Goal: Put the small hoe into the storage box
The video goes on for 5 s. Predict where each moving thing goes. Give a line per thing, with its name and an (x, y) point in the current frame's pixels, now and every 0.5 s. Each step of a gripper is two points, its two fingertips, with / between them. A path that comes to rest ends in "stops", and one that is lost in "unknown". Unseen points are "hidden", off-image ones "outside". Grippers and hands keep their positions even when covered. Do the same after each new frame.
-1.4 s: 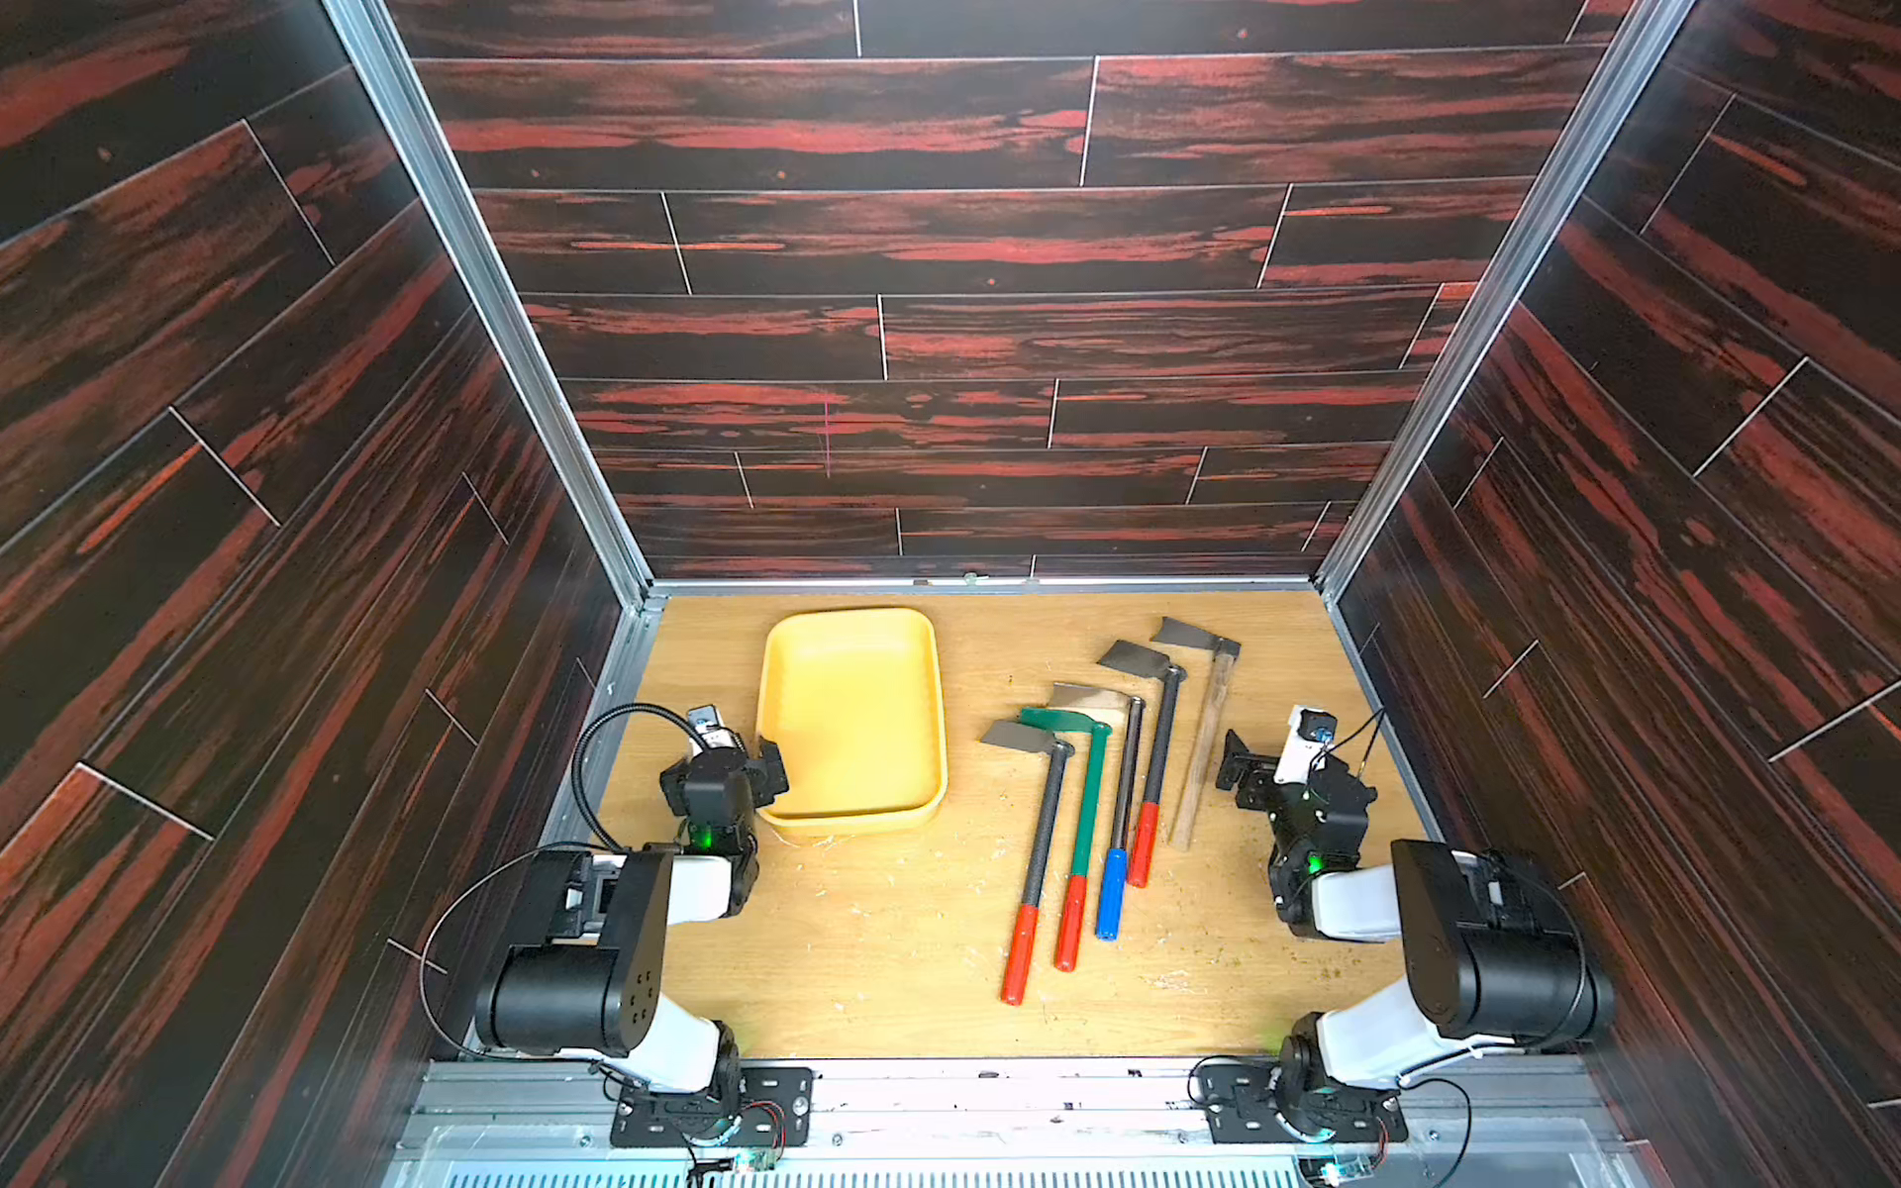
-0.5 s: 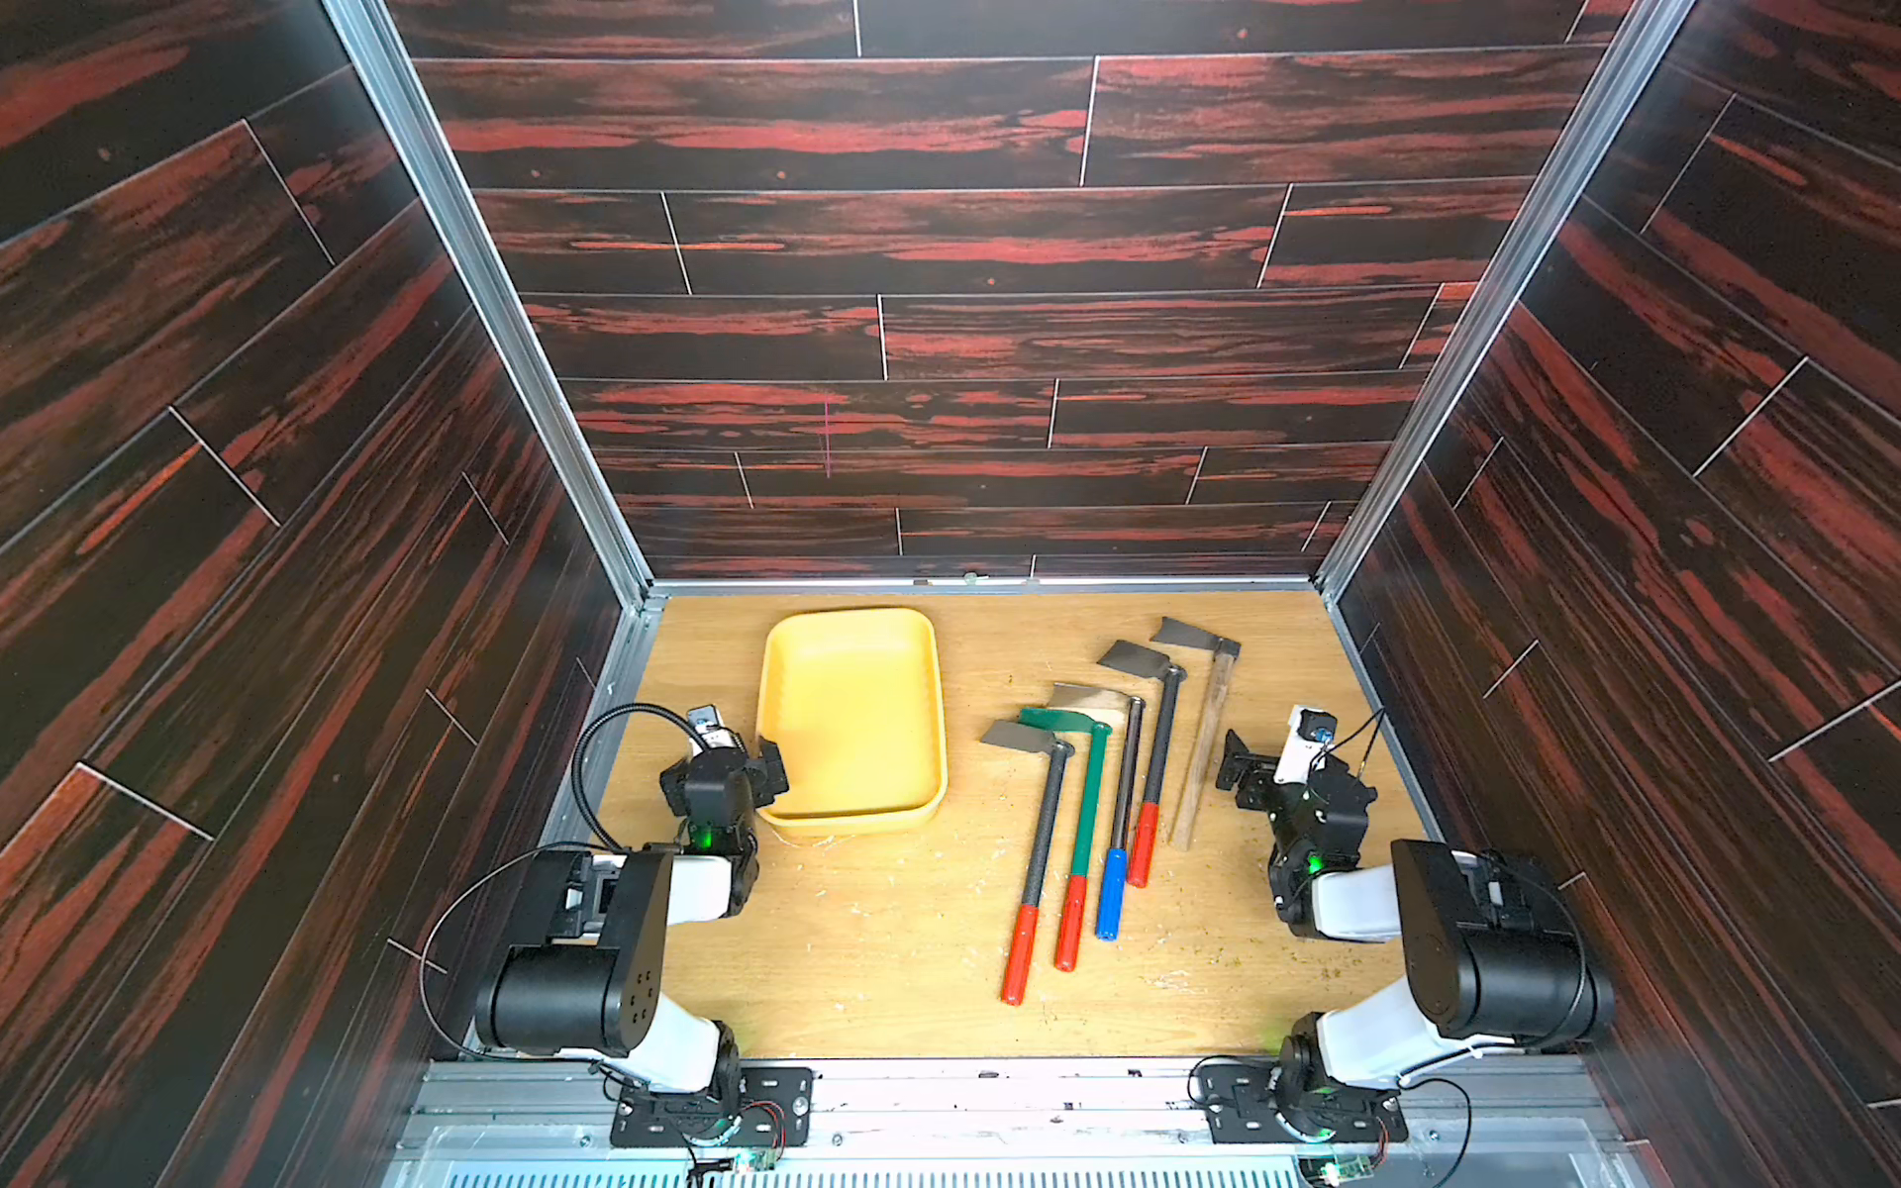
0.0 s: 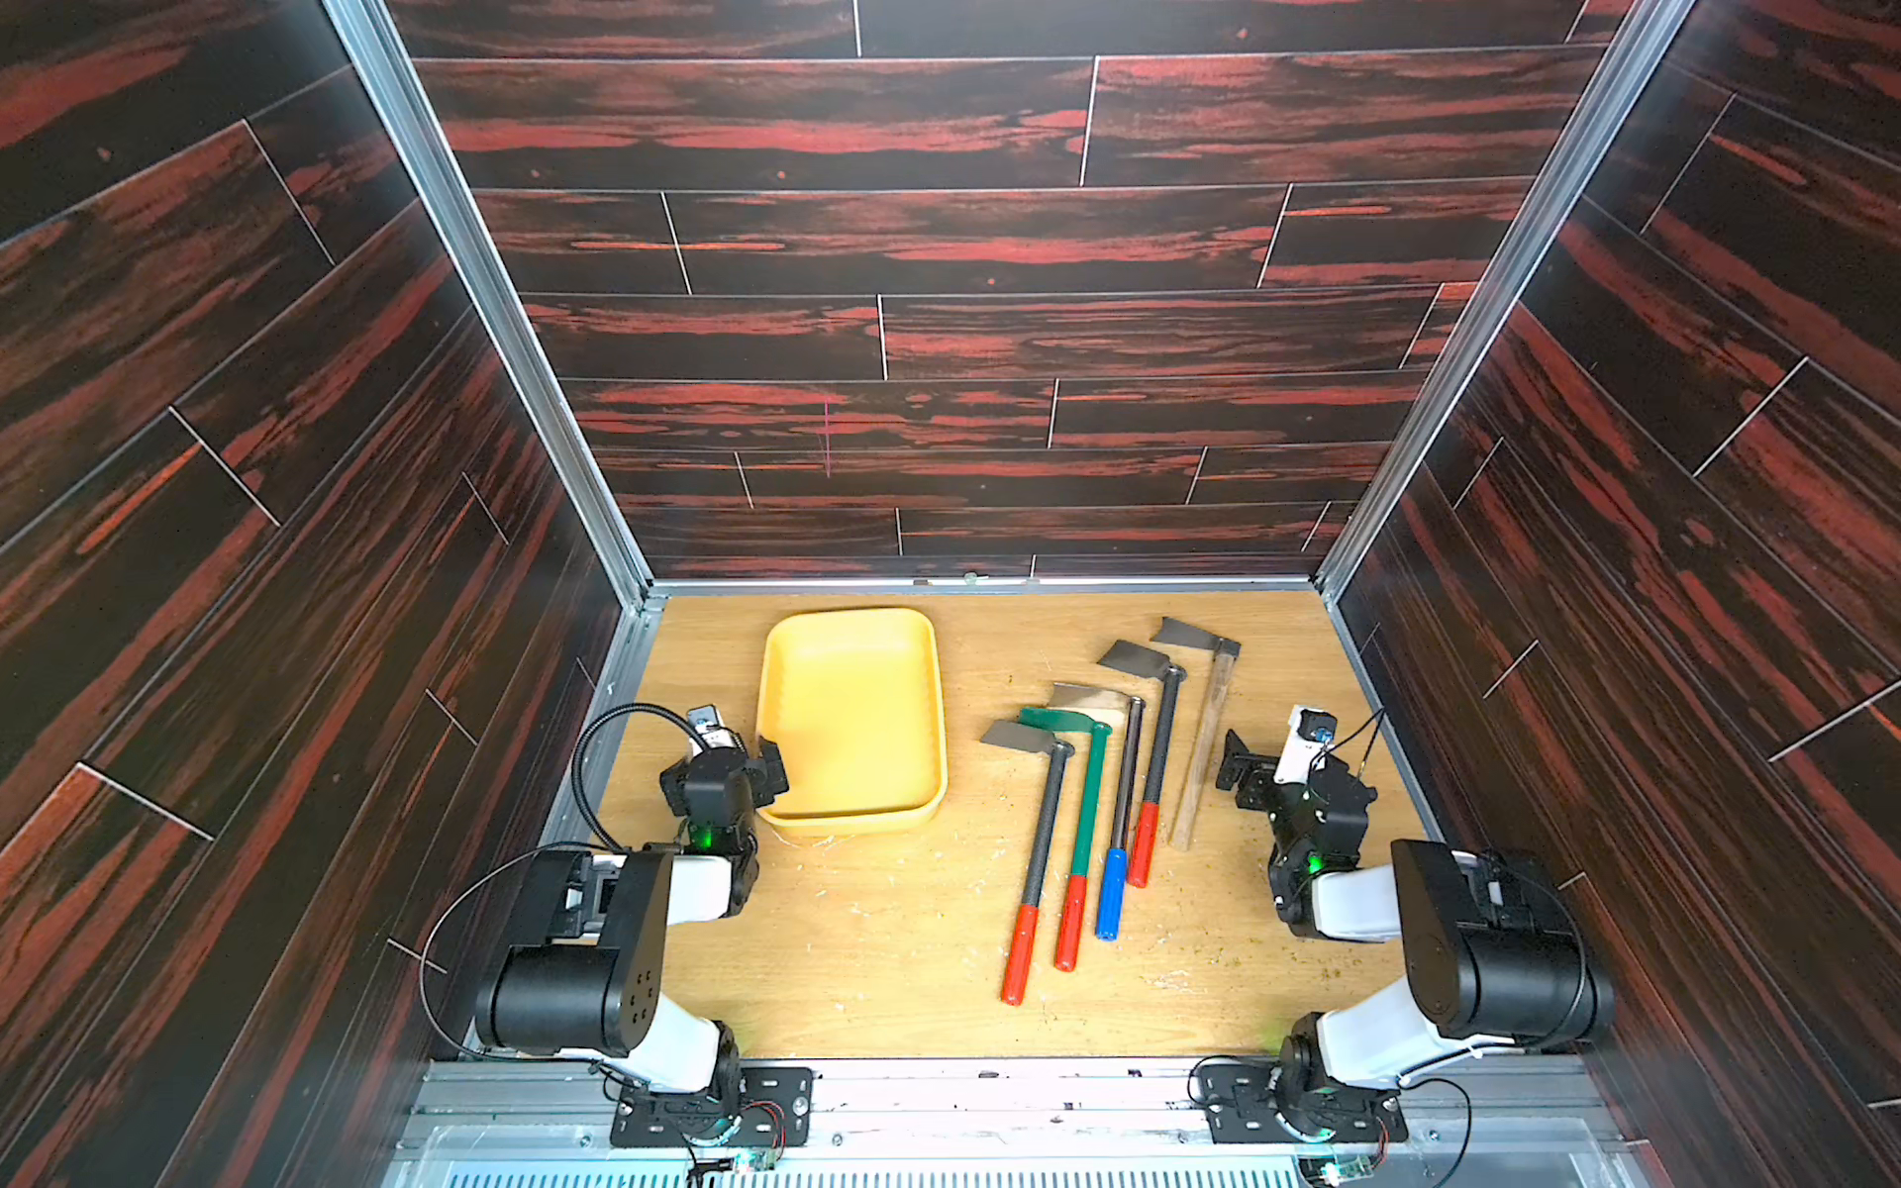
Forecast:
robot's left gripper: (688, 762)/(759, 742) (688, 761)/(759, 742) (660, 709)/(739, 689) (648, 703)/(723, 661) (688, 718)/(743, 663) (698, 692)/(754, 640) (768, 669)/(845, 640) (865, 670)/(950, 671) (888, 661)/(970, 672) (888, 670)/(970, 677) (960, 722)/(1023, 728)
robot's right gripper: (1229, 733)/(1300, 742) (1229, 733)/(1300, 742) (1230, 703)/(1303, 709) (1217, 657)/(1287, 668) (1252, 650)/(1319, 691) (1244, 653)/(1306, 698) (1186, 664)/(1256, 693) (1209, 670)/(1286, 703) (1229, 679)/(1308, 716) stops

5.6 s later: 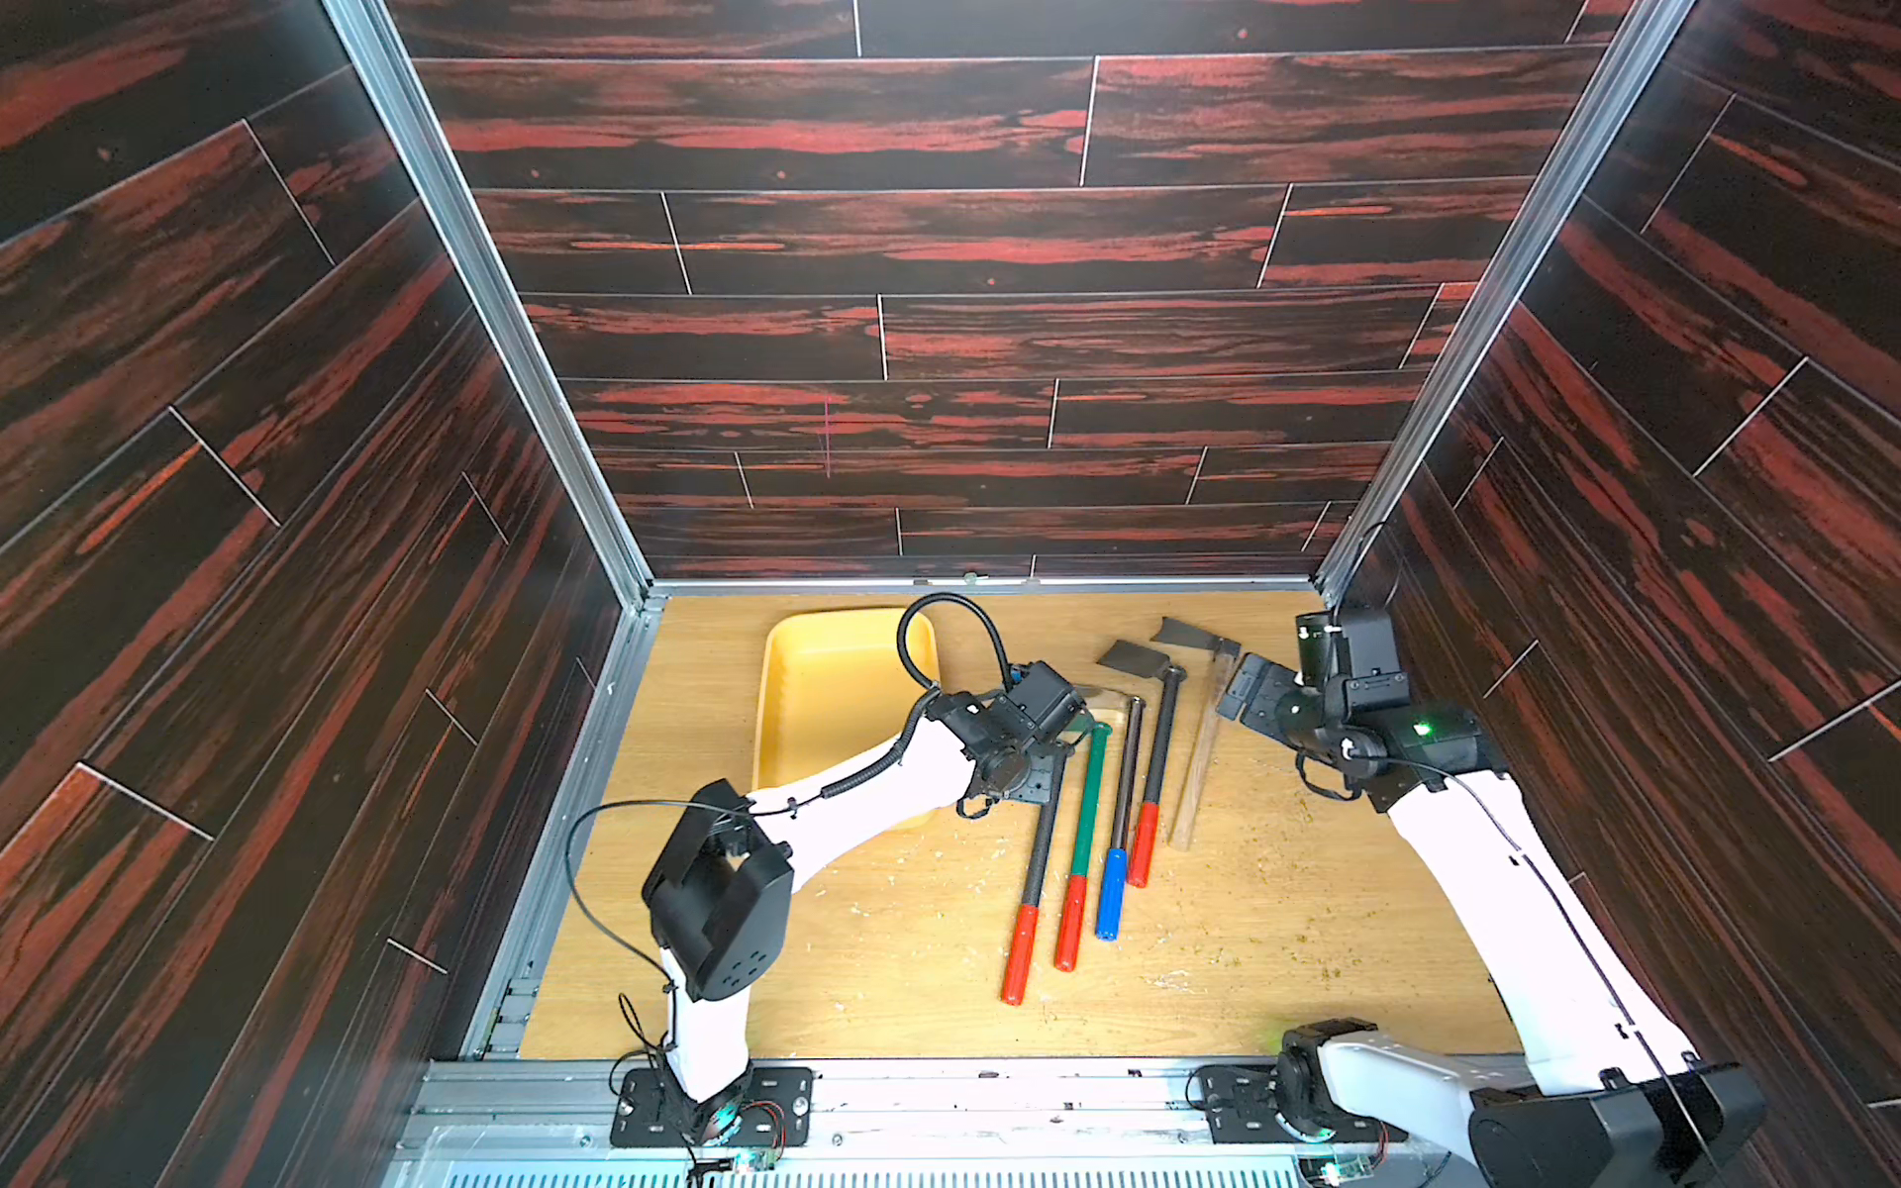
dark grey hoe with red grip: (1031, 852) (1031, 852) (1031, 852) (1031, 852) (1031, 852) (1031, 852) (1029, 851) (1024, 851) (1020, 851) (1025, 832) (1028, 808)
robot's left gripper: (994, 773)/(1039, 779) (1013, 811)/(1051, 818) (1033, 808)/(1068, 815) (1034, 815)/(1068, 823) (1029, 817)/(1060, 824) (1031, 822)/(1057, 828) (1037, 822)/(1055, 826) (1033, 822)/(1050, 826) (1025, 821)/(1043, 825) (1032, 801)/(1050, 805) (1039, 773)/(1057, 778)

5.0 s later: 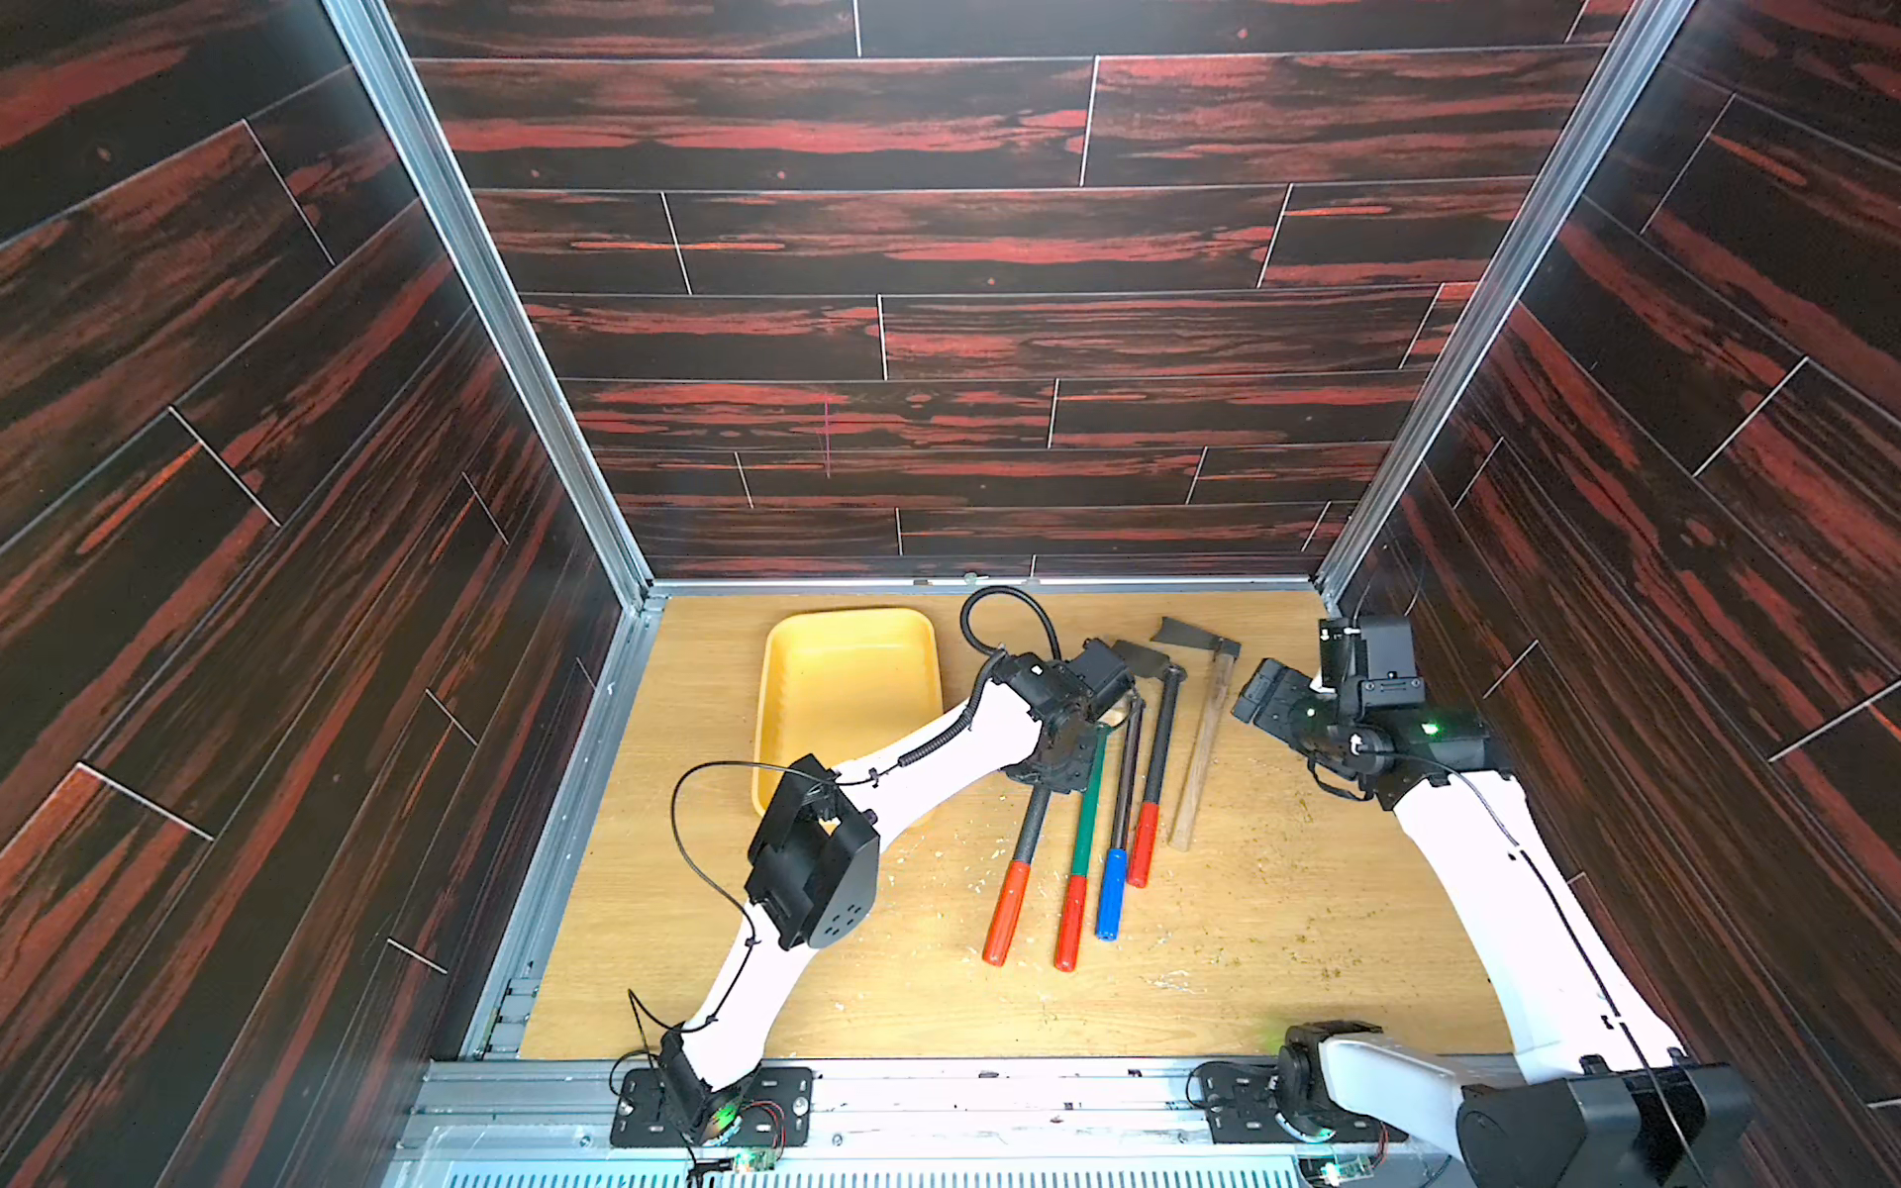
dark grey hoe with red grip: (1028, 808) (1004, 778) (974, 731) (945, 695) (913, 676) (900, 675) (896, 675) stops
robot's left gripper: (1039, 773)/(1057, 778) (1010, 746)/(1029, 749) (980, 700)/(999, 701) (950, 662)/(968, 661) (924, 655)/(941, 653) (896, 656)/(912, 653) (899, 670)/(915, 667) (889, 652)/(905, 648) (891, 659)/(906, 655) (881, 659)/(896, 655) (874, 652)/(889, 647)

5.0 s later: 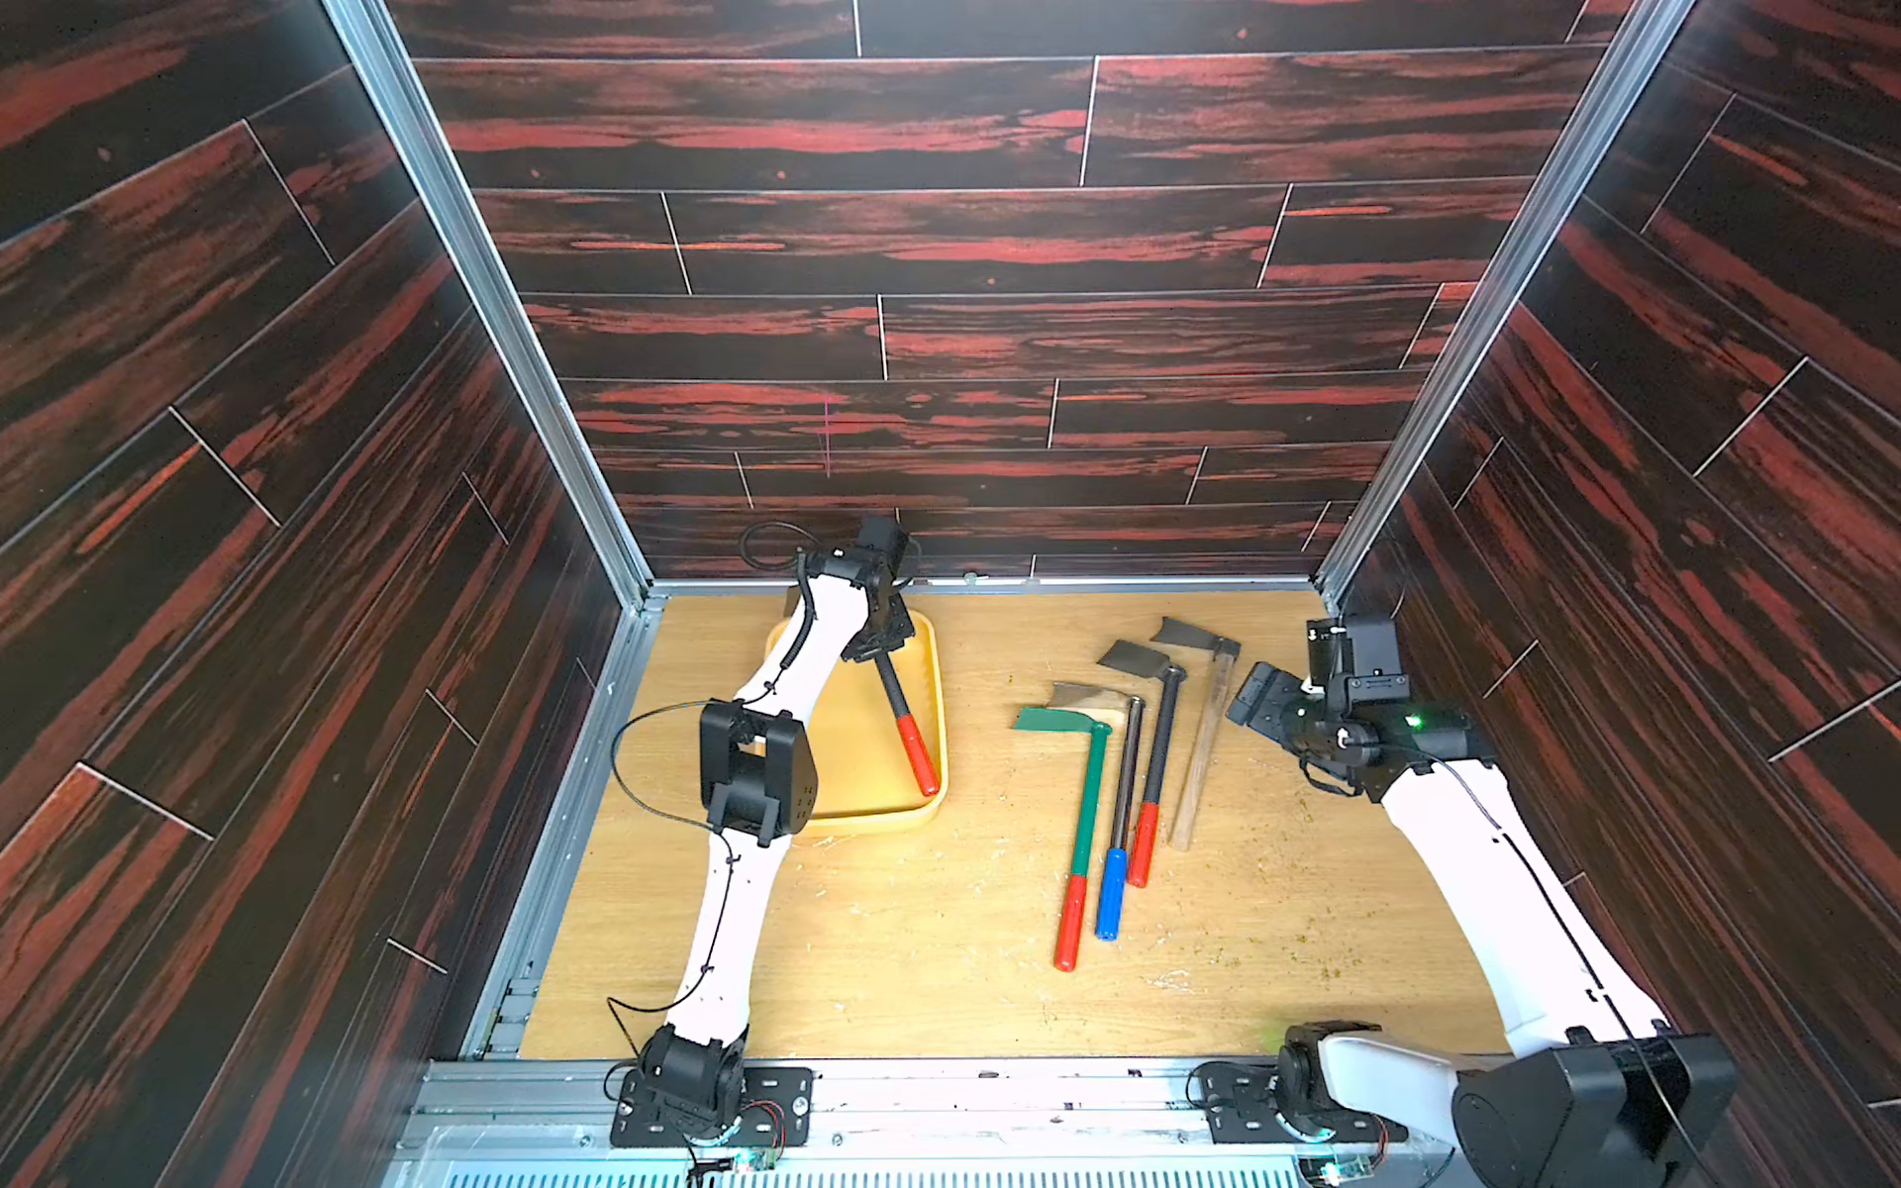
dark grey hoe with red grip: (885, 671) (891, 689) (895, 708) stops
yellow storage box: (850, 719) (861, 722) (878, 732) stops
robot's left gripper: (874, 652)/(889, 647) (876, 670)/(890, 663) (886, 688)/(900, 680) (886, 702)/(899, 693) (885, 704)/(898, 696) (875, 712)/(904, 696) (849, 696)/(903, 667) (822, 687)/(883, 660) (774, 707)/(841, 679) (750, 717)/(819, 689) (740, 741)/(808, 712)
robot's right gripper: (1239, 697)/(1307, 734) (1239, 696)/(1307, 733) (1239, 696)/(1306, 733) (1238, 696)/(1305, 733) (1238, 696)/(1305, 733) (1237, 696)/(1305, 734) (1238, 697)/(1305, 734) (1216, 703)/(1282, 734) (1133, 724)/(1196, 743) (1080, 743)/(1136, 761) (1068, 752)/(1121, 769)

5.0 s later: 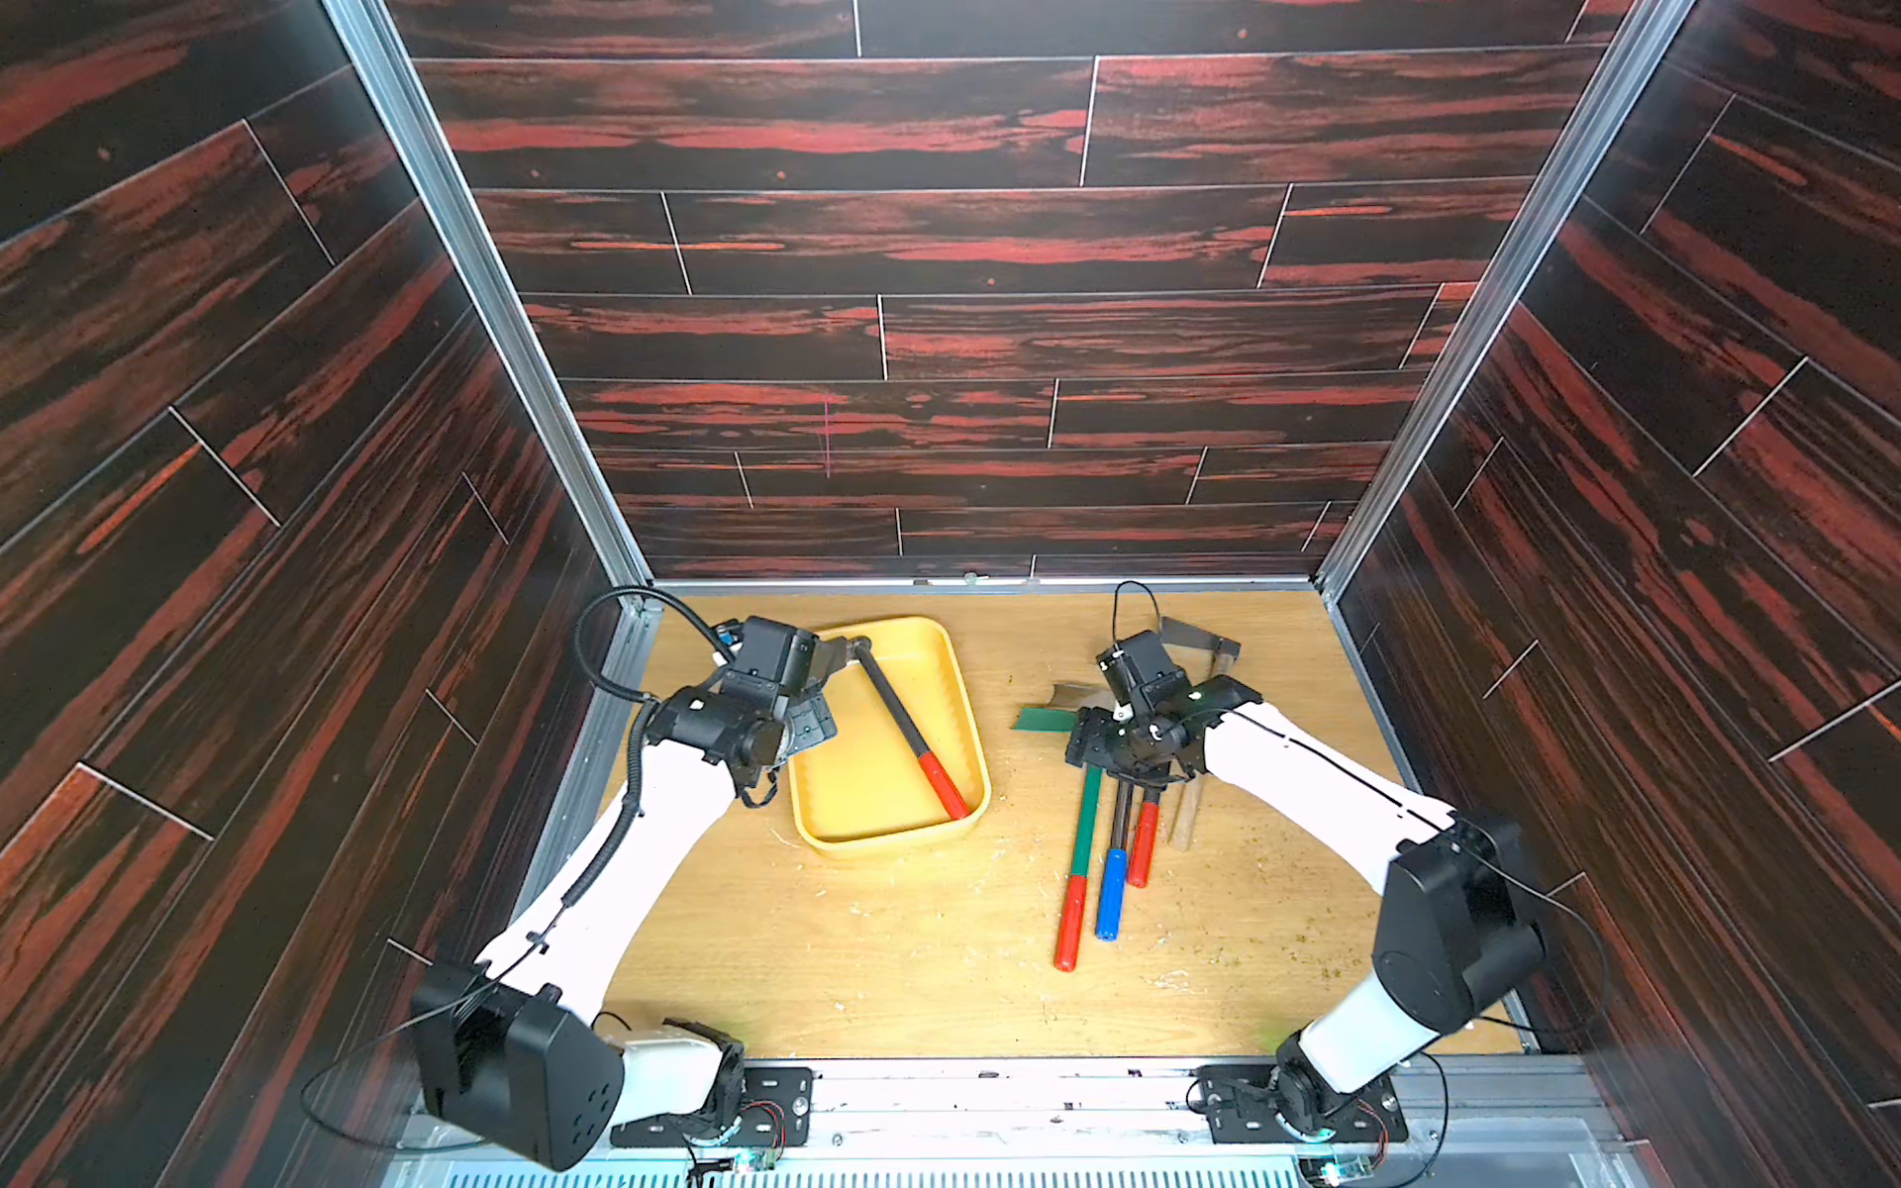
green hoe with red grip: (1075, 826) (1075, 826) (1075, 826) (1075, 826) (1075, 826) (1075, 826) (1076, 826) (1078, 827) (1078, 822) (1077, 797) (1072, 757)
robot's right gripper: (1068, 752)/(1121, 769) (1063, 773)/(1112, 790) (1066, 785)/(1108, 800) (1070, 784)/(1106, 796) (1076, 778)/(1105, 787) (1080, 791)/(1106, 799) (1081, 793)/(1102, 799) (1084, 793)/(1098, 797) (1082, 796)/(1097, 799) (1083, 762)/(1098, 765) (1074, 717)/(1090, 720)

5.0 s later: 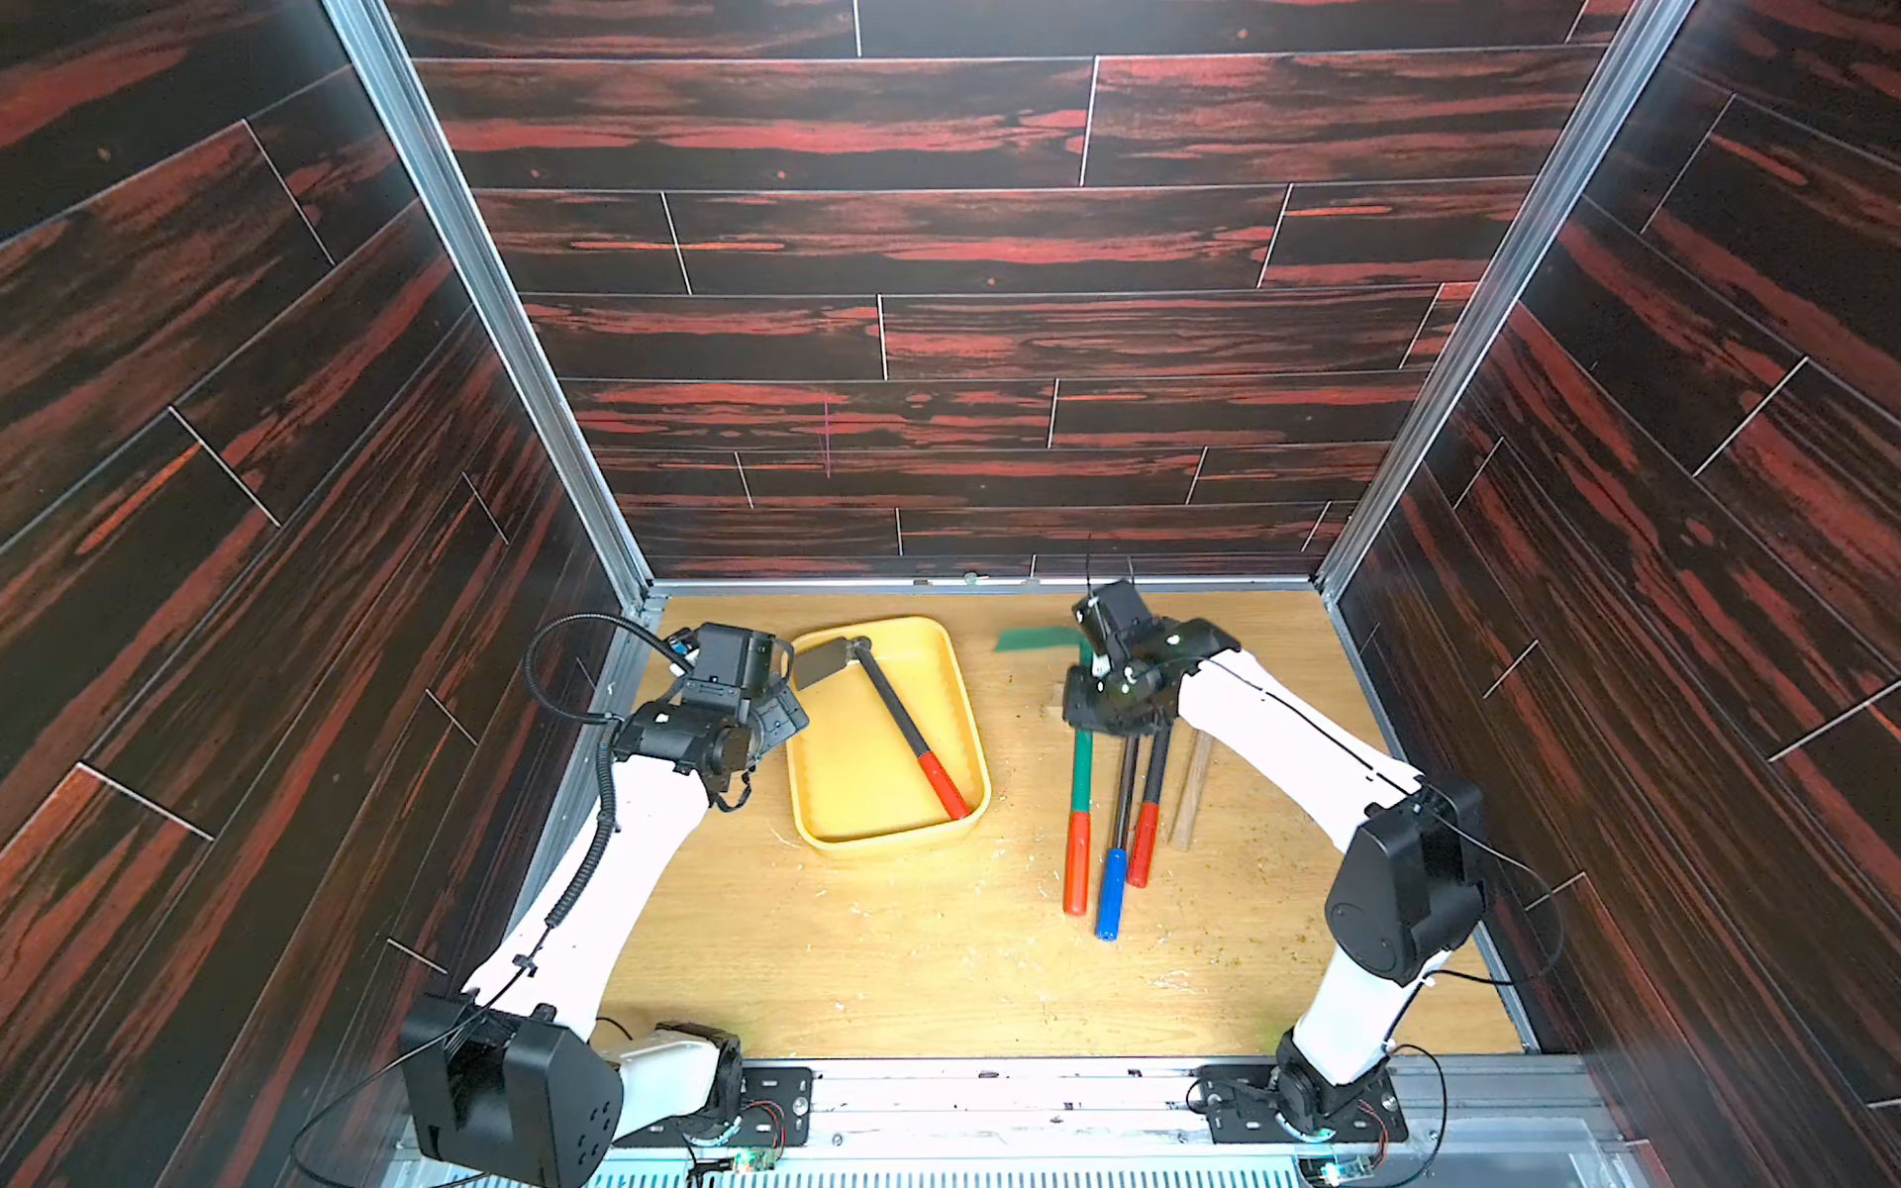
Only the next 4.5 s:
green hoe with red grip: (1072, 757) (1022, 728) (959, 704) (920, 722) (891, 730) stops
robot's right gripper: (1074, 717)/(1089, 720) (1025, 685)/(1041, 688) (961, 663)/(976, 666) (916, 686)/(929, 690) (895, 694)/(909, 699) (879, 682)/(892, 689) (883, 684)/(895, 692) (891, 685)/(903, 693) stops

